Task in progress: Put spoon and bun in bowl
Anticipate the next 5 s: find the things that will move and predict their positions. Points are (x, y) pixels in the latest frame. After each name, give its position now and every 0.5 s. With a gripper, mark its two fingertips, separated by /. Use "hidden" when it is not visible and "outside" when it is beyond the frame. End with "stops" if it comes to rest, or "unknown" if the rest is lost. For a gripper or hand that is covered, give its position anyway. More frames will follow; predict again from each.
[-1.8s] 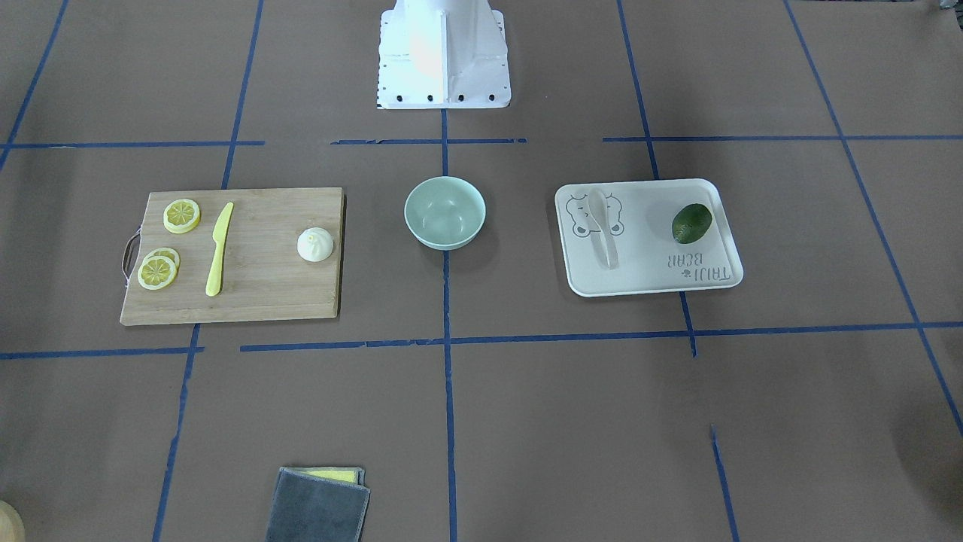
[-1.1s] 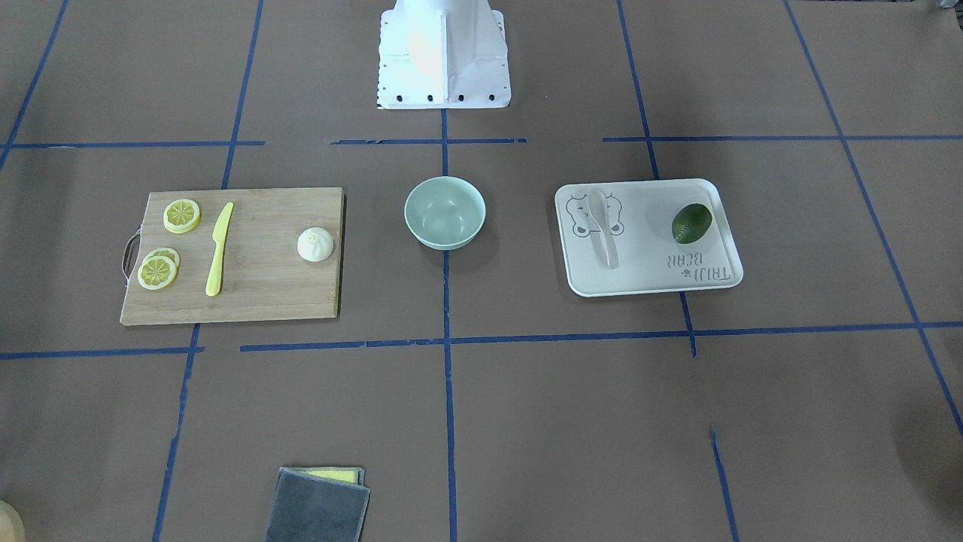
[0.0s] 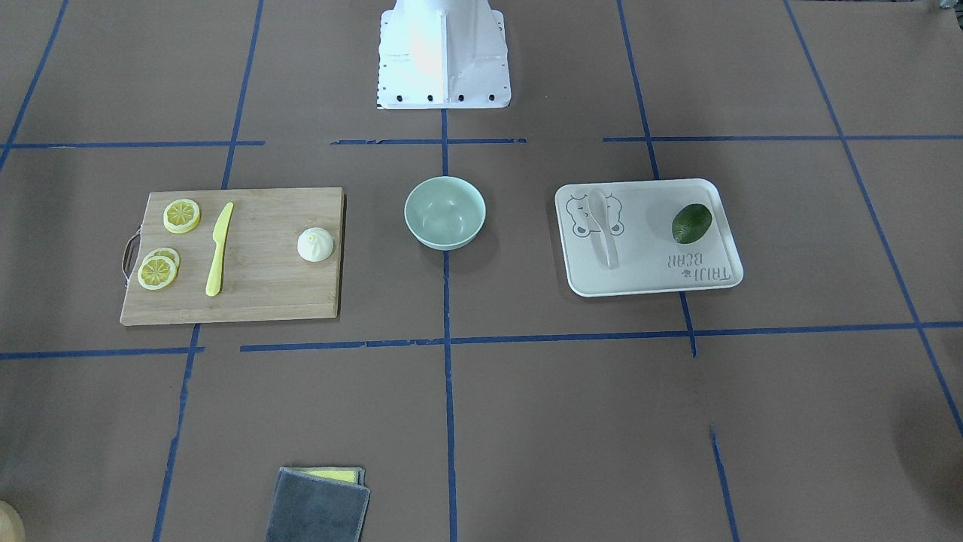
white spoon: (602, 224) (602, 224) (602, 224) (602, 224) (602, 224) (602, 224) (602, 224) (596, 224) (590, 224) (554, 225) (497, 228)
robot's left gripper: outside (921, 246)/(853, 215) (780, 248)/(723, 226) (703, 238)/(655, 230) (633, 235)/(603, 235) (626, 248)/(600, 250) (619, 246)/(593, 247) (610, 243)/(589, 244) (601, 243)/(598, 243) (563, 234)/(560, 235) (485, 237)/(482, 239)

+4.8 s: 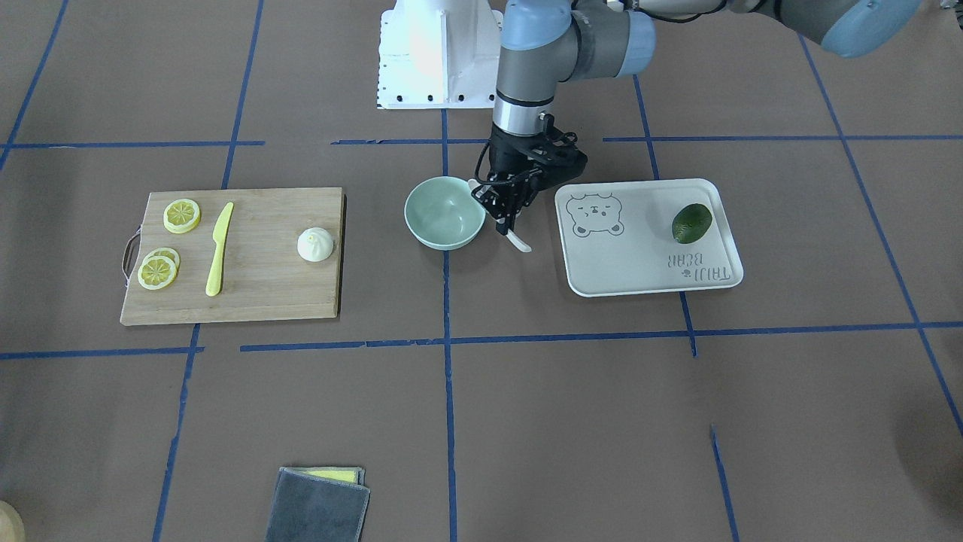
white spoon: (503, 227) (484, 228) (466, 229) (457, 229) stops
robot's left gripper: (507, 233)/(504, 235) (469, 238)/(466, 240) (495, 219)/(460, 229) (572, 218)/(514, 214) (804, 260)/(734, 241) outside/(953, 216) outside outside stops
robot's right gripper: outside outside outside outside (24, 236)/outside (186, 218)/(121, 244) (269, 198)/(205, 220) (308, 209)/(248, 225) (327, 223)/(274, 236) (329, 238)/(285, 249) (318, 241)/(310, 243)

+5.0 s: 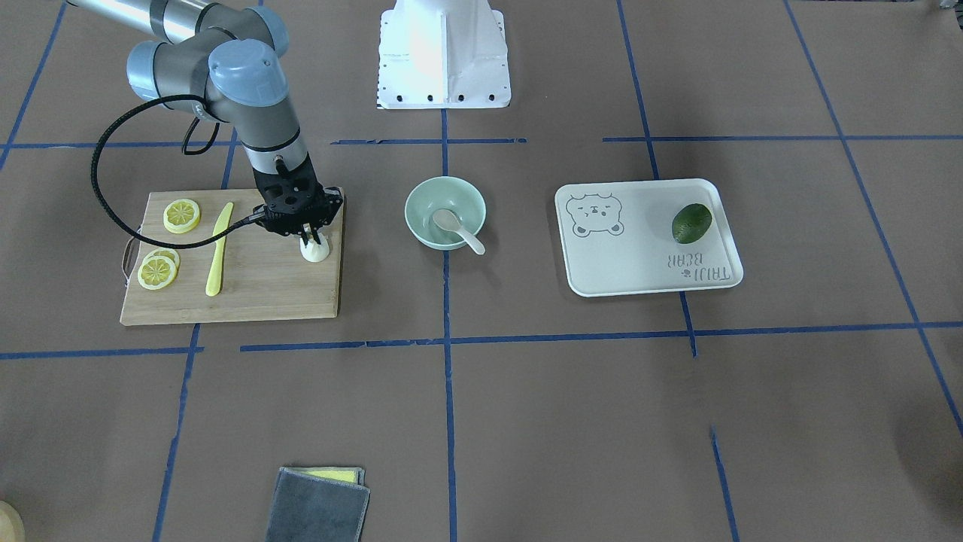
white bun: (315, 244) (358, 231) (402, 218) (445, 205) stops
robot's right gripper: (317, 242)/(309, 244) (385, 208)/(379, 209) (448, 181)/(431, 184) (459, 179)/(405, 189) (375, 216)/(313, 229) (143, 266)/(63, 294) outside outside outside stops

